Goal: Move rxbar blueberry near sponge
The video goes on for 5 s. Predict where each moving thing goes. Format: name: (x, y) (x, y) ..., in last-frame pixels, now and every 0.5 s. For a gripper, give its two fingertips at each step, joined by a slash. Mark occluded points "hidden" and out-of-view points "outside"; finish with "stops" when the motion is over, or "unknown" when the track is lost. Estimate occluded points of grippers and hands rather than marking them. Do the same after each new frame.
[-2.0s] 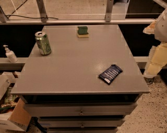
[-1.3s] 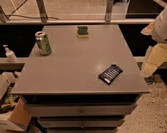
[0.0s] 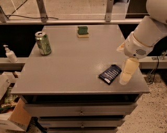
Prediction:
blue rxbar snack bar: (111, 74) (111, 74) (111, 74) (110, 75) (112, 74) (114, 73) (117, 72) (121, 65) (122, 63) (119, 56) (113, 46)
robot gripper with yellow fingers: (123, 83)/(117, 50) (123, 86)/(114, 54) (119, 85)/(111, 59) (114, 83)/(108, 66) (114, 80)/(108, 68) (116, 78)/(111, 67) (117, 76)/(114, 66) (121, 69)/(117, 59) (122, 66)/(118, 57) (118, 60)/(115, 51) (113, 50)/(111, 42)

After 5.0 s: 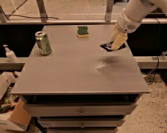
blue rxbar snack bar: (113, 46) (108, 39) (103, 34) (103, 34) (104, 36) (102, 33) (100, 30) (99, 29) (97, 29) (96, 30) (96, 31)
robot gripper with yellow fingers: (113, 50)/(111, 42) (108, 42)/(106, 34) (103, 37)/(102, 29) (102, 37)/(101, 30) (103, 39)/(103, 31) (102, 37)/(101, 29) (100, 34)/(99, 26) (99, 33)/(98, 25) (97, 33)/(96, 25) (96, 33)/(95, 26) (96, 35)/(94, 22)

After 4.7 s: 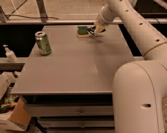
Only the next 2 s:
robot gripper with yellow fingers: (96, 33)/(94, 26) (96, 36)/(94, 20) (96, 38)/(94, 14) (98, 41)/(97, 12) (103, 41)/(104, 11)

